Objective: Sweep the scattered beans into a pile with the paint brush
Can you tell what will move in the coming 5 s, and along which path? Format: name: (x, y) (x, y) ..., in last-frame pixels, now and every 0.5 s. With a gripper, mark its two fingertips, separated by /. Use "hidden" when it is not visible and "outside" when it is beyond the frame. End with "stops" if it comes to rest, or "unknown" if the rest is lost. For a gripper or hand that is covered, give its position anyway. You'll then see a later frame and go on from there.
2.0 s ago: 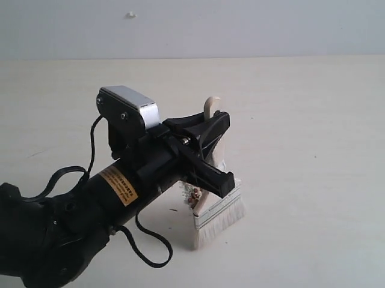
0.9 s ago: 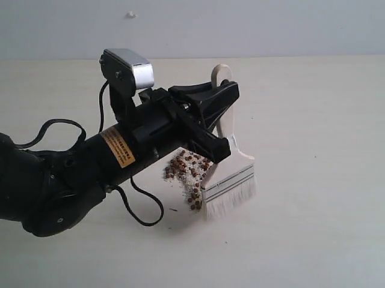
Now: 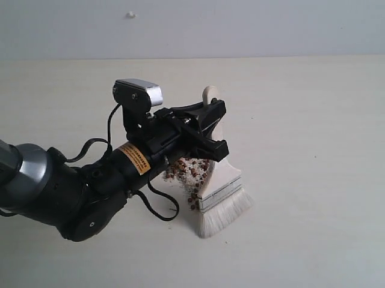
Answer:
white paint brush: (221, 176) (195, 155) (200, 135) (184, 103) (187, 91) (213, 106) (220, 121) (211, 131) (199, 132) (196, 126) (200, 114)
robot's left gripper: (223, 109)/(229, 110) (192, 91)/(198, 92) (199, 67)/(205, 67) (173, 12)/(179, 10) (156, 16)/(163, 11) (188, 34)/(195, 30) (213, 59)/(220, 57) (198, 77)/(205, 75) (179, 79)/(186, 76) (175, 75)/(182, 73) (184, 46)/(192, 43)

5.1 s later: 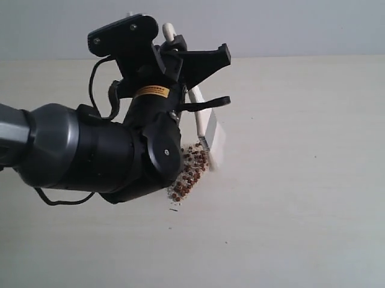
white paint brush: (202, 111) hidden hidden hidden hidden hidden hidden hidden hidden (109, 91) (11, 97)
robot's left gripper: (180, 45)/(188, 42) (141, 58)/(151, 56) (152, 65)/(161, 63) (143, 84)/(151, 80) (167, 59)/(176, 56) (176, 71)/(186, 70) (139, 53)/(149, 51) (137, 42)/(147, 43) (112, 58)/(120, 64) (115, 25)/(121, 33) outside

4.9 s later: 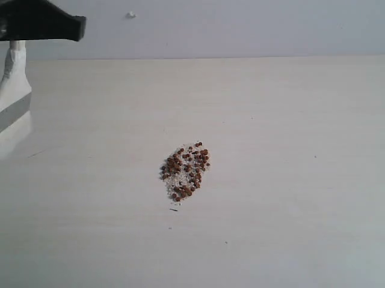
white paint brush: (9, 96) (17, 99) (89, 48) (100, 43) (131, 51) (154, 66) (177, 80) (195, 95) (192, 105) (192, 112) (193, 98)
robot's left gripper: outside outside outside outside outside (208, 3)/(210, 7) (218, 22)/(219, 26) (224, 48)/(225, 52) (224, 63)/(224, 67) (227, 67)/(228, 71) (227, 48)/(228, 52)

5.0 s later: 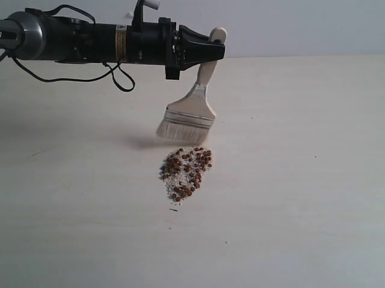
white paint brush: (193, 98) (194, 89) (170, 108) (171, 151) (167, 184) (166, 185) (171, 169) (172, 165) (150, 132) (86, 125) (5, 162)
robot's left gripper: (227, 48)/(228, 52) (226, 34)/(227, 37) (209, 39)/(210, 44) (213, 109)/(213, 117) (217, 147)/(216, 156) (210, 148)/(209, 157) (219, 129)/(218, 137) (219, 129)/(218, 137) (205, 43)/(206, 51) outside outside

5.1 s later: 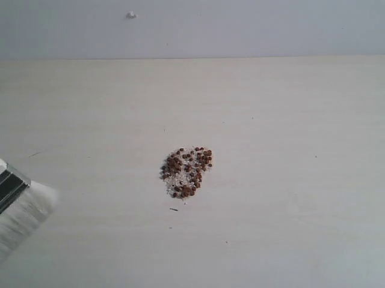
white paint brush: (0, 168) (0, 168) (68, 156) (81, 179) (92, 190) (94, 196) (101, 205) stops
robot's left gripper: outside outside (90, 48)/(94, 48) (111, 102)/(113, 99) (117, 123)/(119, 120) (116, 128)/(120, 125) (106, 111)/(116, 101) outside outside outside outside

